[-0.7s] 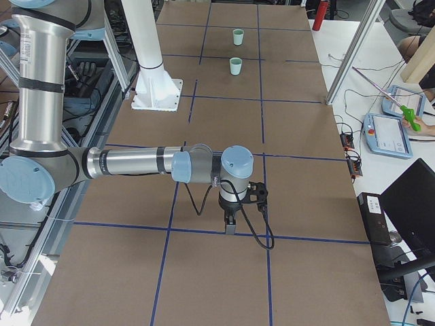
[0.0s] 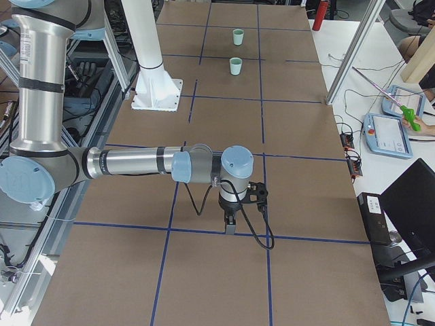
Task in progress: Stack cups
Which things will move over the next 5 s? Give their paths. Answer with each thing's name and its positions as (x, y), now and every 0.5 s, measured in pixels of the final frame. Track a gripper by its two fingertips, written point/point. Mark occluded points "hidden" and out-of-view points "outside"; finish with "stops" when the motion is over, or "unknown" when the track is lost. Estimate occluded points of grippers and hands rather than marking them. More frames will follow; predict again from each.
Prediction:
pale green cup: (238, 37) (238, 37) (238, 37) (238, 37) (238, 37) (238, 36) (238, 35) (239, 39) (240, 43) (240, 46) (238, 50)
right gripper: outside outside (247, 7)/(247, 5) (243, 18)/(243, 16) (239, 29)/(239, 27) (238, 31)/(238, 29) (237, 32)/(237, 31) (238, 36)/(238, 34) (239, 39)/(239, 37) (238, 43)/(239, 41) (236, 47)/(237, 44)

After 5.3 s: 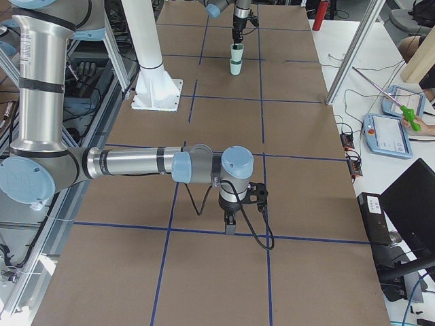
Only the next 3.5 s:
pale green cup: (237, 52) (236, 57) (236, 62) stops
right gripper: (235, 49)/(236, 47) (242, 40)/(243, 38) (249, 31)/(250, 29) (252, 12)/(252, 10) outside outside outside outside

